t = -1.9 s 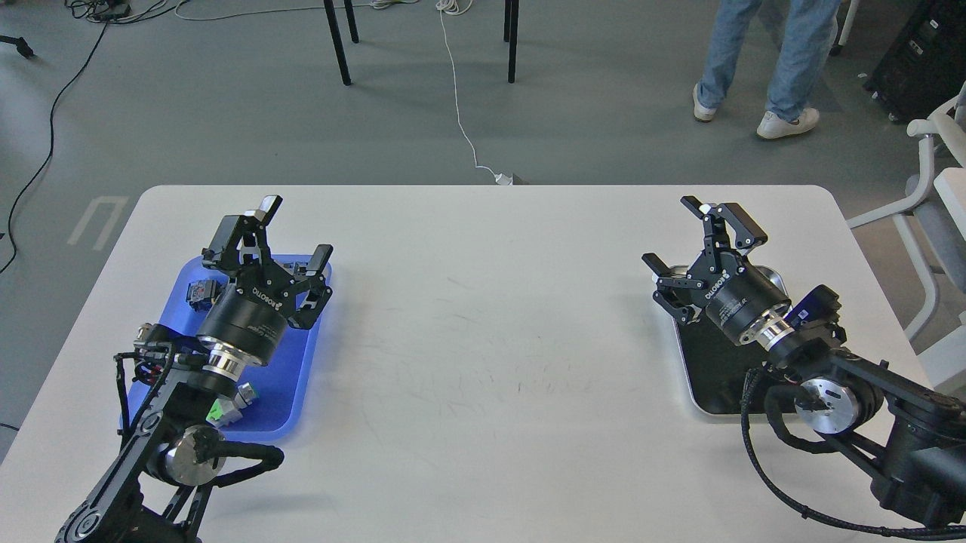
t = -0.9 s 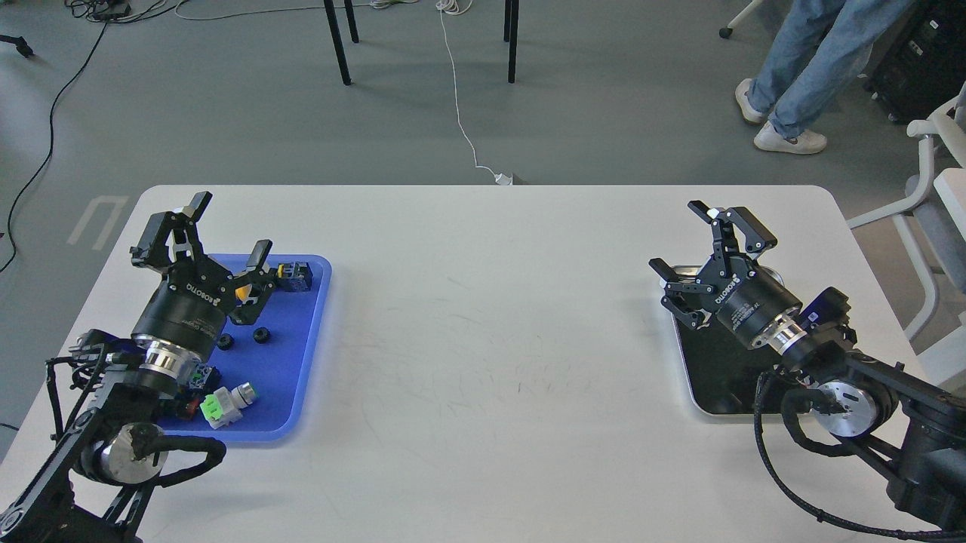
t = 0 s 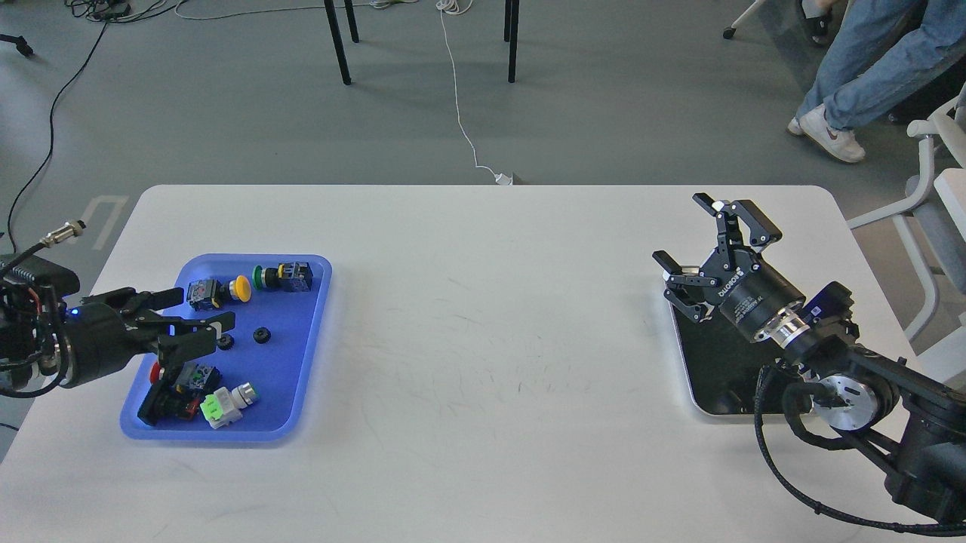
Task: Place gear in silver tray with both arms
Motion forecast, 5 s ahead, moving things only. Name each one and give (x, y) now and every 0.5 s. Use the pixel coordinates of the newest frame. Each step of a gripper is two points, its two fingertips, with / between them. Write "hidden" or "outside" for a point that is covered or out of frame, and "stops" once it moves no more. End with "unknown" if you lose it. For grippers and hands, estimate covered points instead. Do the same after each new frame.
small black gear: (225, 342) (225, 342) (225, 342) (225, 342) (235, 324) (366, 313) (493, 315) (522, 340) (530, 355) hidden (527, 356)
robot's left gripper: (232, 314)/(186, 298) (243, 340)/(202, 311) (253, 354)/(223, 334) (239, 350)/(224, 340) (238, 337)/(229, 331) (327, 271)/(319, 263) (498, 316)/(492, 306) (534, 348)/(528, 337) (535, 357)/(529, 345) (541, 369)/(521, 325) (578, 273)/(540, 254)
robot's right gripper: (696, 197)/(658, 250) (696, 194)/(658, 247) (700, 190)/(661, 243) (698, 190)/(659, 243) (696, 190)/(658, 243) (703, 184)/(664, 237) (728, 191)/(691, 243) (735, 201)/(699, 252) (740, 198)/(703, 249) (742, 195)/(705, 247) (748, 193)/(711, 245)

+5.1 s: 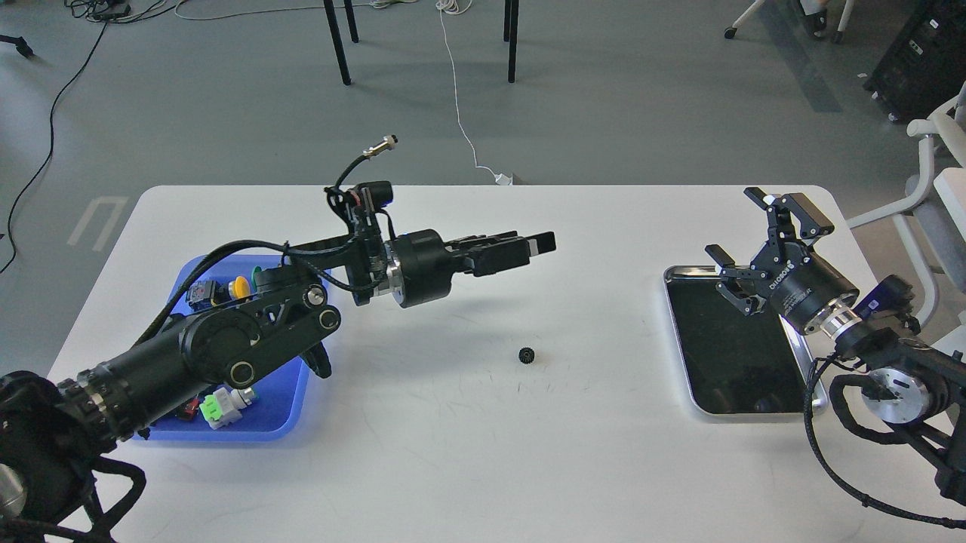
small black gear: (527, 356) (527, 356) (527, 356) (527, 356) (527, 356) (527, 356) (527, 356) (527, 356) (527, 356) (527, 356) (537, 335)
robot's left gripper: (560, 246)/(524, 242) (363, 177)/(379, 219) (232, 167)/(286, 213) (218, 170)/(275, 216) (221, 176)/(278, 221) (222, 176)/(280, 221) (217, 174)/(276, 218) stops
robot's right gripper: (748, 191)/(711, 244) (739, 187)/(703, 240) (642, 197)/(642, 246) (569, 308)/(608, 293) (520, 365)/(543, 317) (527, 370)/(541, 324) (525, 372)/(535, 335) (523, 375)/(534, 340) (523, 370)/(531, 346) (527, 366)/(533, 351) (528, 363)/(532, 353)

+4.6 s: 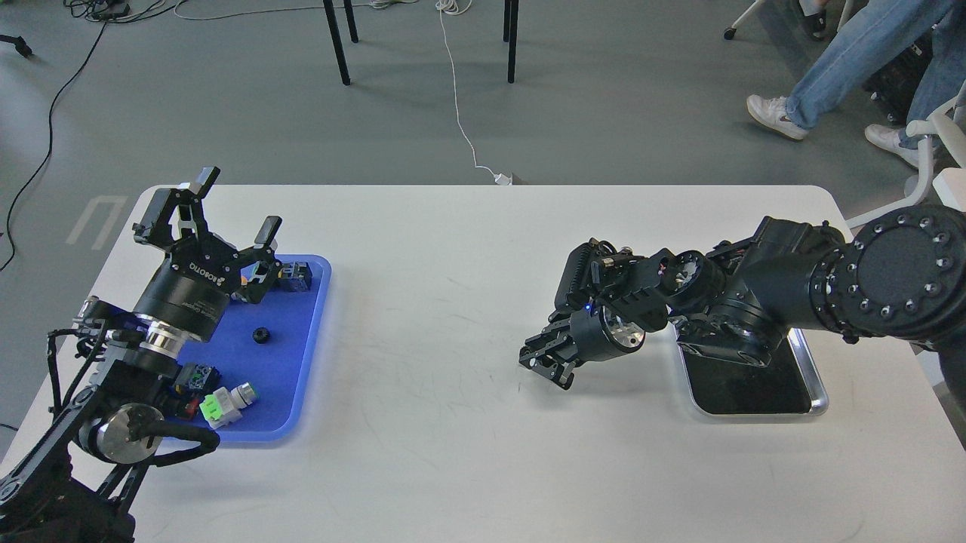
small black gear: (527, 356) (542, 327) (556, 298) (701, 299) (732, 303) (722, 315) stops
robot's left gripper: (213, 172)/(273, 217) (213, 172)/(273, 217) (211, 171)/(271, 216) (214, 174)/(275, 218) (221, 176)/(281, 220) (224, 176)/(284, 221) (225, 177)/(284, 222) (227, 182)/(281, 227) (294, 194)/(295, 229) (326, 302)/(288, 277) (291, 330)/(265, 306)
robot's right gripper: (528, 365)/(532, 352) (527, 358)/(531, 347) (540, 309)/(544, 297) (704, 308)/(710, 298) (726, 306)/(734, 295) (720, 328)/(746, 291) (657, 216)/(699, 202) (686, 137)/(674, 189) (680, 154)/(649, 210) stops

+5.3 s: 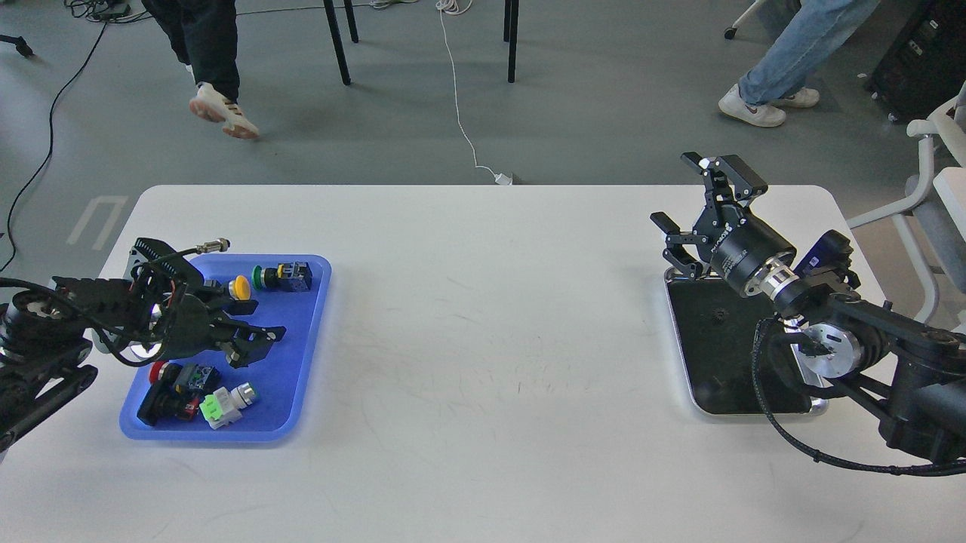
small black gear: hidden (261, 335) (261, 335) (267, 328) (301, 299) (424, 279) (522, 335) (555, 363) (542, 367) (533, 367) (528, 369)
robot's left gripper: (282, 332)/(256, 310) (278, 338)/(255, 318) (273, 339)/(255, 325) (267, 341)/(261, 336) (290, 287)/(284, 281) (422, 271)/(417, 262) (532, 337)/(528, 329) (568, 370)/(563, 361) (544, 368)/(538, 358) (552, 382)/(529, 341) (506, 313)/(473, 275)
robot's right gripper: (685, 156)/(656, 211) (684, 160)/(656, 215) (688, 160)/(660, 214) (688, 160)/(660, 214) (689, 159)/(661, 214) (681, 140)/(653, 196) (628, 75)/(605, 138) (625, 75)/(602, 138) (624, 77)/(601, 139) (629, 81)/(606, 143) (652, 96)/(629, 156)

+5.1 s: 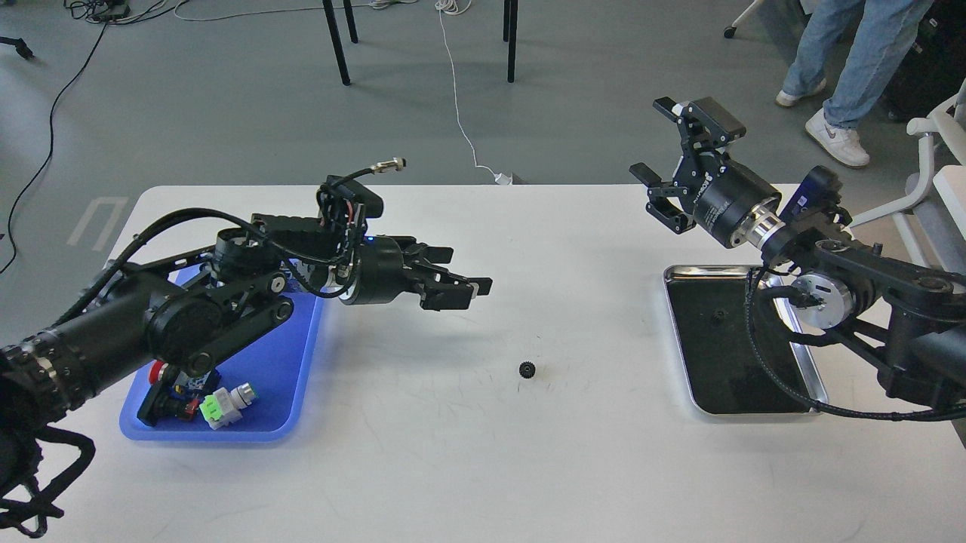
small black gear: (527, 370) (527, 370) (527, 370) (527, 370) (527, 370) (527, 370) (526, 370) (563, 347) (660, 289) (743, 337) (736, 354)
robot's left gripper: (487, 282)/(450, 257) (328, 161)/(347, 205) (230, 135)/(278, 181) (222, 124)/(275, 171) (223, 124)/(276, 171) (220, 120)/(276, 167) (213, 115)/(271, 162) (211, 116)/(269, 163) (208, 116)/(266, 162) (212, 124)/(271, 169) (216, 134)/(275, 178)
robot's right gripper: (659, 106)/(635, 166) (580, 225)/(600, 259) (513, 320)/(548, 287) (508, 387)/(527, 337) (514, 381)/(528, 344) (518, 395)/(532, 359) (518, 385)/(525, 369) (520, 372)/(523, 364) (630, 286)/(634, 279) (743, 341)/(750, 334) (728, 368)/(752, 341)

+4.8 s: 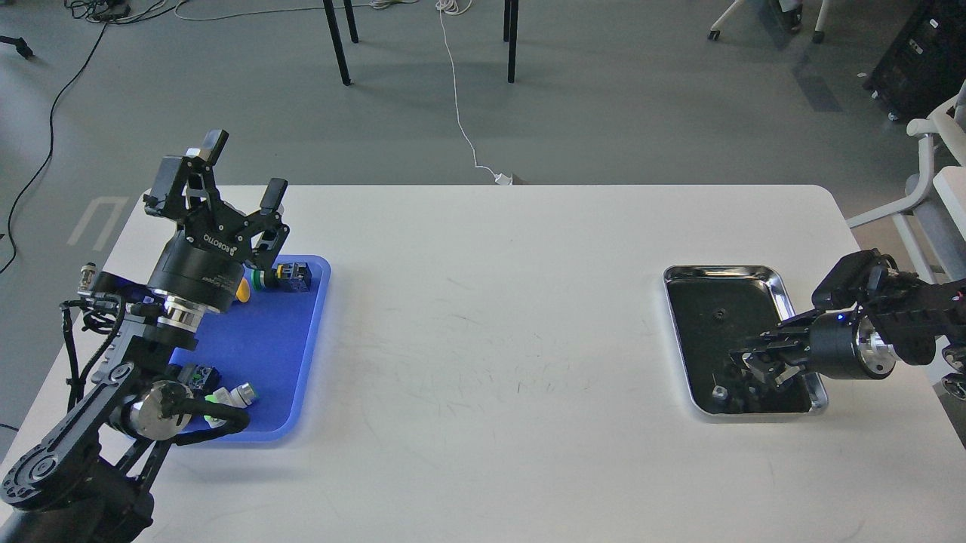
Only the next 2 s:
robot's left gripper: (218, 135)/(277, 179) (212, 133)/(271, 178) (209, 135)/(268, 180) (240, 186)/(291, 228) unknown
robot's right gripper: (735, 358)/(743, 349) (714, 344)/(749, 309) (669, 174)/(697, 196) (693, 151)/(667, 204) unknown

